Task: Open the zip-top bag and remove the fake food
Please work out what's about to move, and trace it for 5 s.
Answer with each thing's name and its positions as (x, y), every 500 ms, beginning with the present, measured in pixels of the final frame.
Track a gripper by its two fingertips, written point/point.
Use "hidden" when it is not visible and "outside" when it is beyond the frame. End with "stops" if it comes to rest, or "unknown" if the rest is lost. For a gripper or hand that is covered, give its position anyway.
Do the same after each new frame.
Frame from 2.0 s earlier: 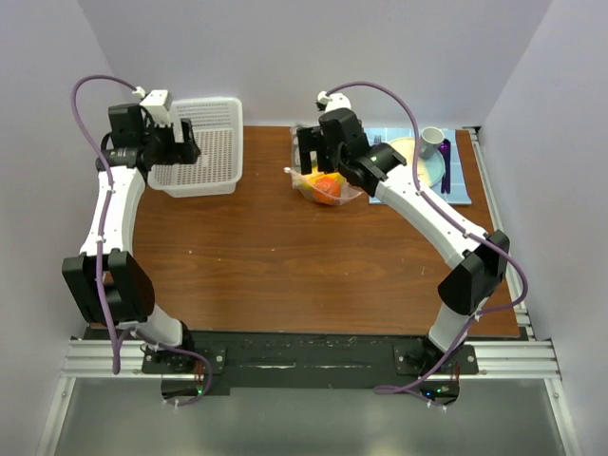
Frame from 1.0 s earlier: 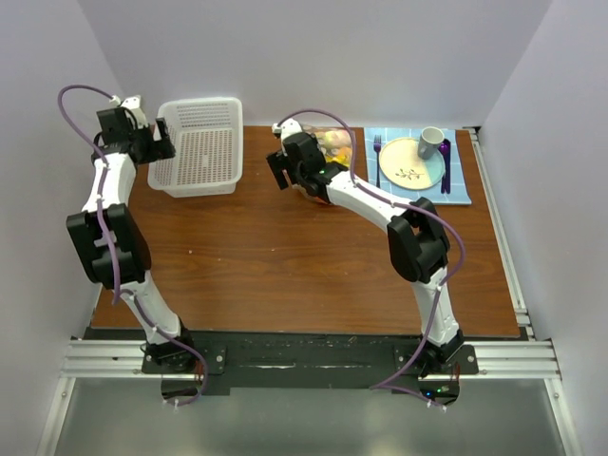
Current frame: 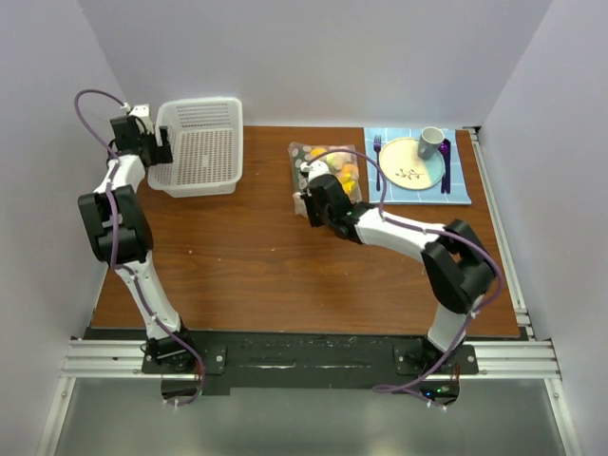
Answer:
white perforated plastic basket: (198, 146) (202, 153) (220, 191) (223, 197) (223, 197) (224, 199) (226, 215) (229, 230) stops
clear polka-dot zip-top bag: (326, 182) (325, 213) (321, 233) (323, 245) (333, 250) (338, 252) (336, 249) (334, 247) (329, 247) (328, 250) (324, 253)
orange toy pumpkin: hidden hidden hidden hidden (351, 270) (357, 270) (356, 265) (351, 257) (344, 258) (345, 262) (342, 263)
white toy radish with green leaves: (336, 161) (336, 193) (337, 210) hidden hidden hidden hidden hidden hidden hidden hidden
yellow toy bananas: (334, 190) (323, 221) (321, 241) (319, 262) (326, 263) (331, 263) (328, 258) (325, 254) (316, 255) (315, 261) (312, 263)
round yellow-orange toy fruit: (349, 172) (350, 203) (349, 224) hidden hidden hidden hidden hidden hidden hidden hidden
robot's left gripper: (141, 157)/(168, 154) (162, 185)/(171, 185) (173, 224)/(183, 225) (155, 198)/(187, 208) (158, 173)/(189, 178) (179, 187)/(189, 187) (184, 212)/(192, 213) (177, 224)/(206, 230) (257, 169)/(266, 197) (278, 201)/(273, 230) (292, 205)/(285, 232)
robot's right gripper: (310, 212)/(310, 212) (308, 244)/(308, 244) (305, 265)/(305, 265) (327, 263)/(327, 263) (336, 253)/(336, 253) (347, 247)/(347, 247) (338, 238)/(338, 238) (331, 234)/(331, 234) (317, 224)/(317, 224) (315, 226)/(315, 226) (305, 230)/(305, 230)

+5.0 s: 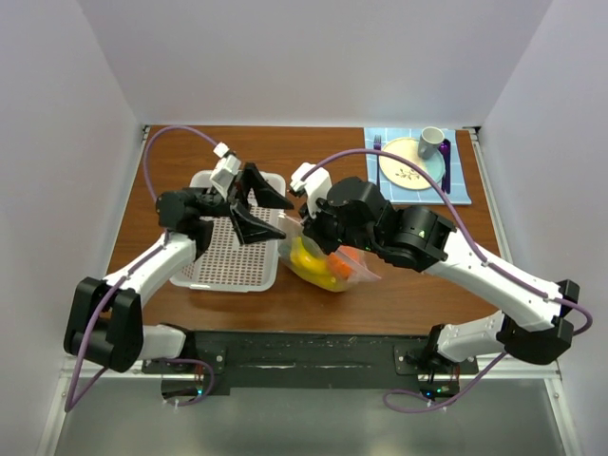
clear polka-dot zip-top bag: (324, 253) (325, 256) (326, 261) (322, 266) stops
orange toy pumpkin: (342, 263) (343, 266) (344, 270) (341, 275) stops
robot's left gripper: (293, 205)/(286, 233) (295, 216)/(293, 225) (298, 225)/(298, 225) (304, 216)/(304, 216) (305, 225)/(305, 225) stops
robot's right gripper: (305, 230)/(305, 230) (306, 229)/(306, 229) (307, 231)/(312, 225) (279, 227)/(285, 220) (296, 206)/(304, 199) (288, 220)/(294, 215) (288, 220)/(298, 210) (301, 220)/(310, 212) (299, 223)/(304, 217) stops

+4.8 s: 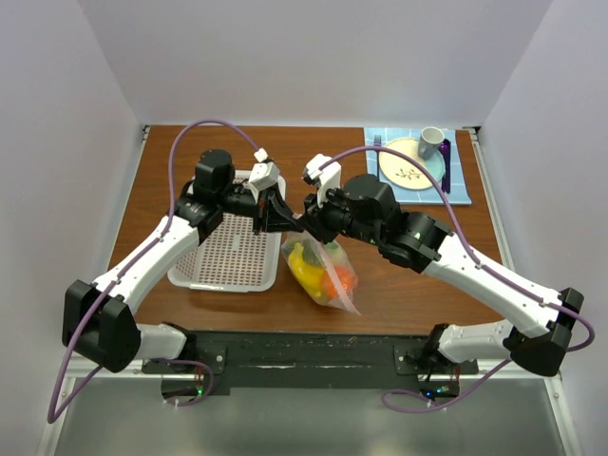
clear polka-dot zip-top bag: (320, 269) (323, 264) (326, 256) (329, 242) (335, 234) (344, 245) (330, 270) (315, 292) (318, 293) (323, 291) (328, 288)
orange toy pumpkin: (337, 282) (342, 275) (346, 265) (348, 250) (355, 242) (365, 250) (348, 282) (330, 311) stops
white toy radish with green leaves: hidden hidden hidden hidden hidden hidden hidden (331, 262) (335, 262) (341, 262) (350, 264)
yellow toy bananas: (307, 270) (309, 269) (312, 265) (314, 256) (319, 249) (331, 257) (325, 275) (317, 289) (321, 288) (327, 286) (328, 286)
round yellow-orange toy fruit: hidden hidden hidden hidden hidden hidden hidden (356, 260) (359, 260) (364, 267) (370, 275)
robot's left gripper: (304, 228)/(304, 228) (304, 227)/(304, 227) (308, 219)/(308, 219) (302, 199)/(302, 199) (320, 170)/(320, 170) (329, 193)/(329, 193) (308, 212)/(308, 244) (308, 252)/(301, 285) (308, 286)/(294, 317) (297, 319)/(291, 329) (293, 329)/(293, 329)
robot's right gripper: (299, 220)/(301, 217) (300, 219)/(301, 218) (324, 229)/(326, 227) (367, 244)/(369, 243) (411, 228)/(414, 227) (394, 249)/(397, 248) (367, 267)/(388, 257) (351, 243)/(372, 235) (339, 231)/(345, 228) (367, 238)/(367, 238) (391, 252)/(402, 253)

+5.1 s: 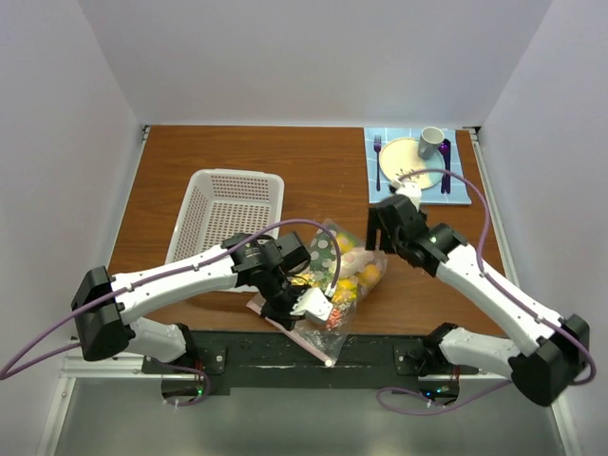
clear polka-dot zip-top bag: (328, 288) (334, 287) (346, 284) (352, 289) (351, 293) (349, 294) (350, 294) (356, 297) (356, 298) (356, 302) (355, 309)
orange toy pumpkin: (329, 314) (327, 317) (329, 314) (317, 314) (311, 309) (311, 307) (312, 308) (317, 312) (318, 313) (320, 319) (324, 329)
white toy radish with green leaves: (350, 264) (350, 266) (358, 269) (364, 285) (364, 295) (364, 297) (365, 298) (369, 300) (371, 302) (370, 304) (368, 308)
yellow toy bananas: (328, 286) (329, 289) (333, 289) (337, 296) (335, 299) (334, 299) (336, 300) (340, 303) (340, 303) (341, 308) (345, 318)
round yellow-orange toy fruit: (370, 275) (370, 275) (381, 275) (386, 300) (384, 315) (383, 319) (385, 321) (390, 322) (391, 323) (391, 326) (393, 329)
robot's left gripper: (292, 330)/(292, 330) (284, 333)/(284, 333) (285, 330)/(285, 330) (295, 313)/(291, 323) (285, 273)/(285, 293) (284, 281)/(284, 301) (297, 283)/(296, 301) (315, 290)/(310, 313) (295, 287)/(291, 310) (300, 285)/(297, 305) (319, 303)/(312, 325)
robot's right gripper: (372, 239)/(403, 240) (329, 240)/(356, 234) (362, 227)/(362, 227) (389, 260)/(397, 261) (390, 268)/(412, 274) (393, 275)/(417, 283) (393, 277)/(417, 286) (391, 276)/(413, 285) (394, 280)/(416, 289) (396, 294)/(418, 303) (391, 296)/(412, 305)

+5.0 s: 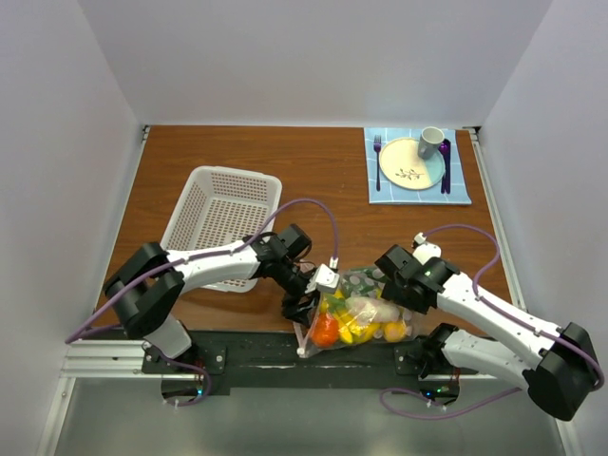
clear polka-dot zip-top bag: (355, 310) (357, 312) (356, 308) (345, 280) (344, 272) (347, 273) (348, 269) (352, 260) (353, 258) (356, 269) (357, 272)
orange toy pumpkin: (324, 330) (322, 334) (322, 328) (308, 297) (306, 288) (310, 290) (321, 290) (334, 285) (329, 283) stops
white toy radish with green leaves: (368, 309) (367, 310) (367, 306) (346, 276) (341, 269) (346, 271) (342, 265) (334, 259) (327, 258) (337, 259) (341, 260)
yellow toy bananas: (346, 319) (348, 321) (348, 320) (335, 292) (332, 284) (336, 286) (345, 281) (357, 269) (355, 268) (354, 280) (354, 284)
round yellow-orange toy fruit: (393, 330) (394, 330) (393, 329) (380, 301) (377, 297) (381, 298) (382, 275) (380, 250) (377, 249) (382, 272) (385, 280)
robot's left gripper: (319, 305)/(311, 326) (323, 316)/(307, 340) (324, 316)/(313, 342) (316, 256)/(314, 283) (311, 262)/(308, 289) (313, 264)/(310, 292) (307, 252)/(308, 280) (292, 266)/(293, 293) (297, 270)/(300, 298) (307, 252)/(312, 279) (313, 260)/(314, 263)
robot's right gripper: (390, 296)/(412, 304) (389, 296)/(410, 304) (390, 297)/(409, 304) (385, 259)/(385, 259) (386, 276)/(416, 285) (397, 289)/(401, 291) (396, 242)/(396, 242) (386, 212)/(386, 212) (382, 211)/(382, 211) (398, 248)/(398, 248) (402, 253)/(402, 253)

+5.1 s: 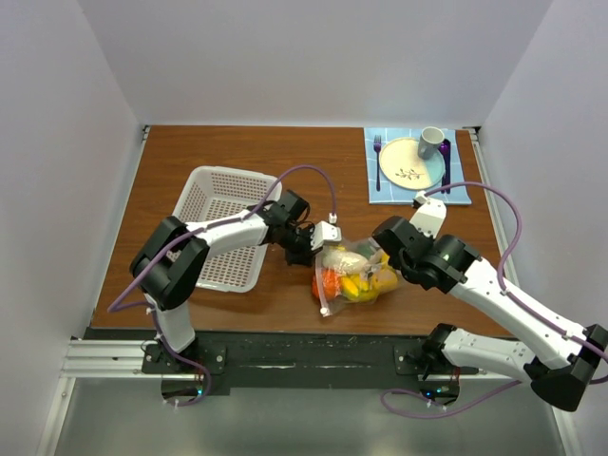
clear polka-dot zip-top bag: (357, 272) (364, 264) (367, 264) (367, 264) (367, 264) (367, 264) (367, 264) (367, 264) (369, 262) (371, 251) (372, 247)
orange toy pumpkin: (326, 283) (314, 267) (318, 263) (317, 266) (317, 267) (317, 267) (318, 267) (320, 266) (296, 257) (227, 234) (200, 242)
white toy radish with green leaves: (341, 260) (303, 232) (268, 190) (242, 225) (233, 233) (233, 235) hidden (233, 231) stops
yellow toy bananas: (354, 284) (349, 267) (351, 265) (351, 265) (351, 265) (351, 265) (352, 266) (352, 267) (353, 266) (353, 262) (354, 260)
round yellow-orange toy fruit: (385, 280) (387, 277) (394, 280) (393, 280) (393, 280) (392, 281) (391, 282) (392, 282) (391, 278) (387, 262) (385, 255)
robot's left gripper: (311, 265)/(311, 265) (279, 237)/(279, 237) (237, 195)/(237, 195) (204, 216)/(220, 240) (270, 198)/(280, 230) (310, 252)/(312, 283) (315, 249)/(317, 280) (321, 256)/(322, 282) (309, 238)/(312, 262) (196, 170)/(217, 194) (262, 199)/(276, 230)
robot's right gripper: (402, 253)/(402, 253) (415, 249)/(415, 249) (417, 257)/(417, 257) (416, 255)/(416, 256) (415, 257)/(415, 257) (417, 258)/(417, 258) (419, 259)/(420, 259) (421, 261)/(421, 261) (422, 262)/(422, 262) (416, 237)/(416, 237) (398, 202)/(398, 202)

